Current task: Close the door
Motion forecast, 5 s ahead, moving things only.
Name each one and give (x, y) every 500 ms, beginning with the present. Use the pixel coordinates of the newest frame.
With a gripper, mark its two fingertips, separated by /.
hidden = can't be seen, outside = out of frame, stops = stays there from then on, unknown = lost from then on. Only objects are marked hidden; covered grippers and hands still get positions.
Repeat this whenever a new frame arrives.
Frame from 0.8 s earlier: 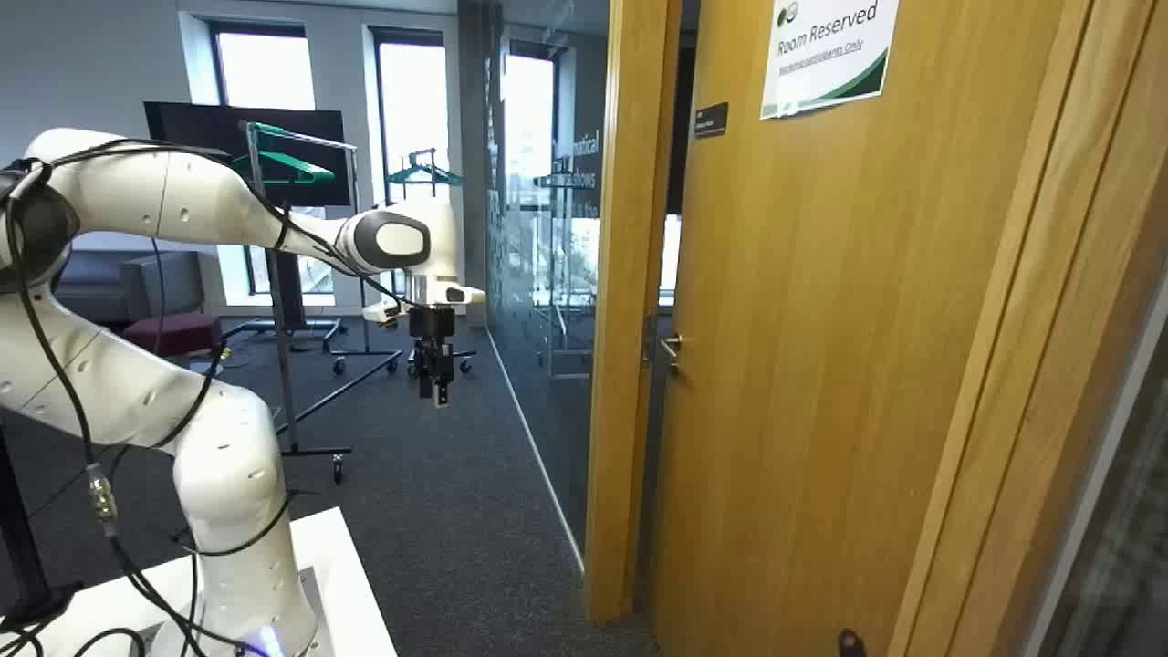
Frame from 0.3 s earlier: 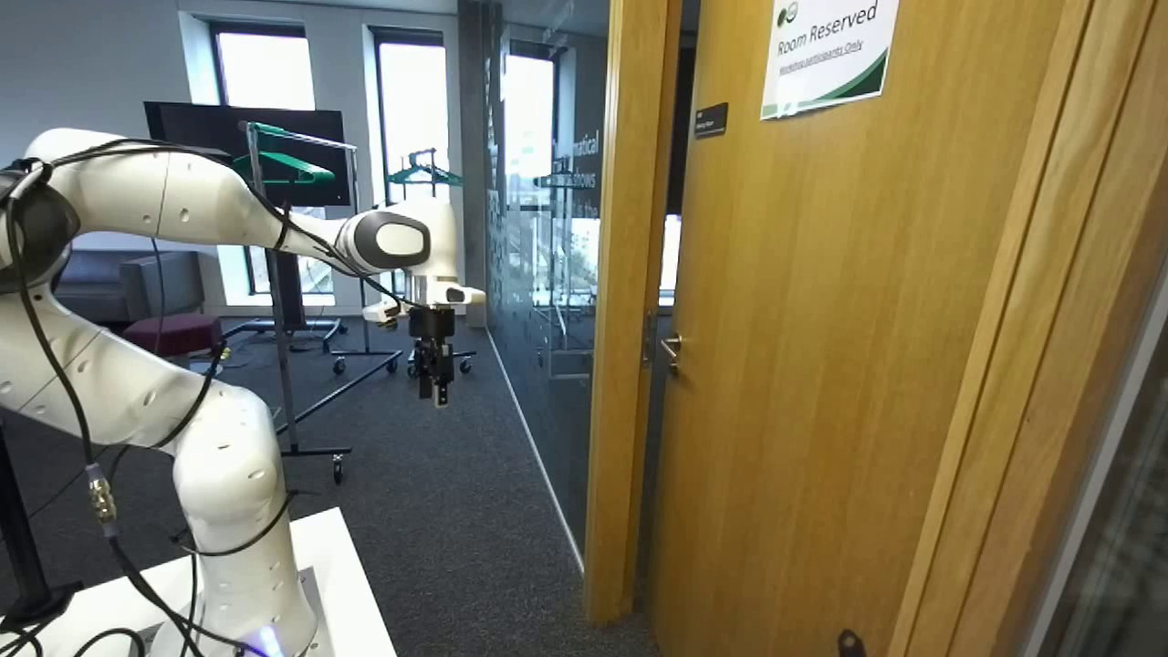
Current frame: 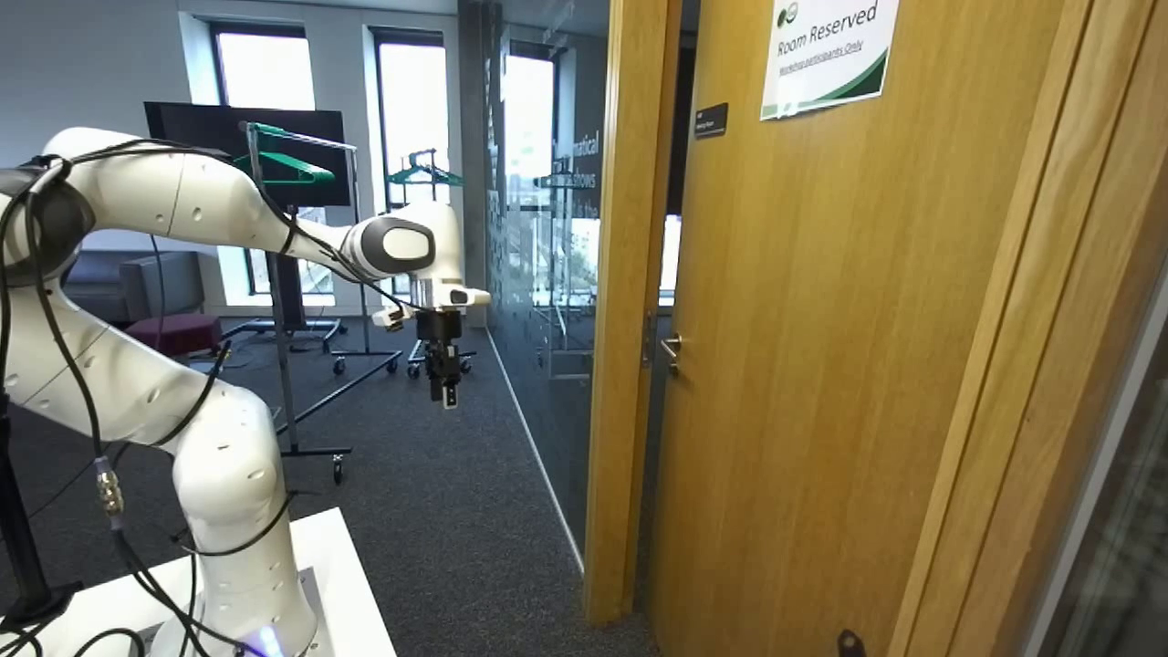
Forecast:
gripper: (451, 407)/(440, 400) (515, 416)/(507, 405) (564, 411)/(568, 396) (572, 404)/(578, 388) (599, 413)/(610, 395) (640, 404)/(657, 385) (665, 388)/(682, 367) (670, 383)/(688, 361) stops

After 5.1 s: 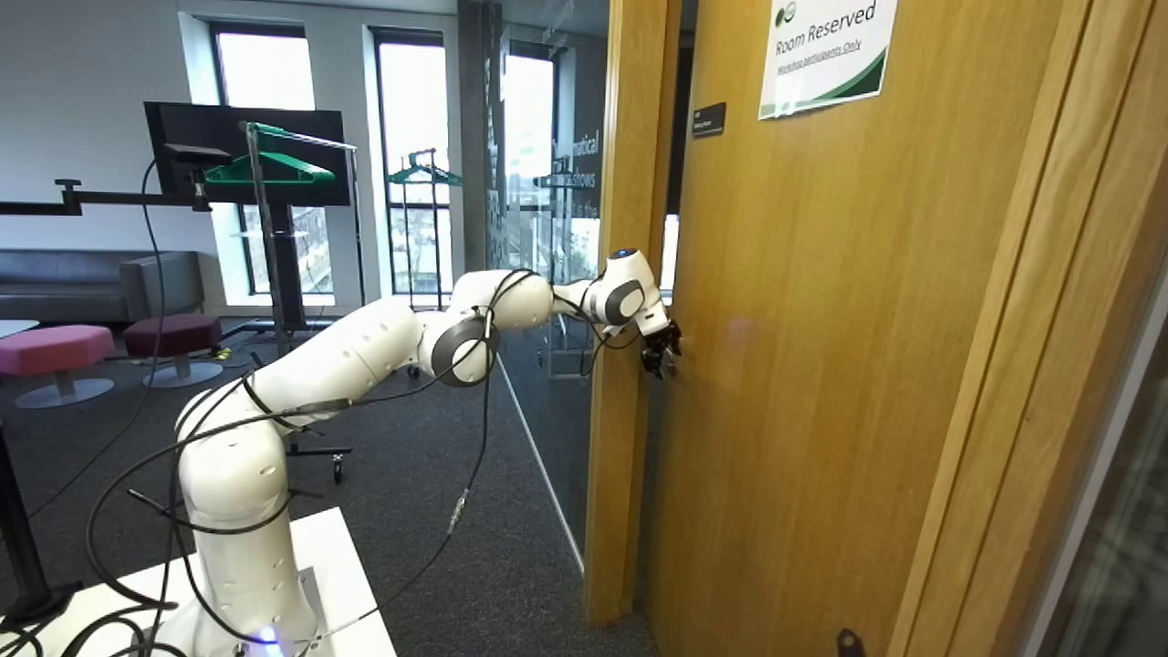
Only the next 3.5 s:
gripper: (663, 377)/(679, 354) (654, 371)/(667, 349) (650, 373)/(662, 350) (645, 376)/(656, 355) (643, 374)/(654, 354) (624, 370)/(633, 354) (618, 350)/(618, 335) (608, 333)/(605, 319)

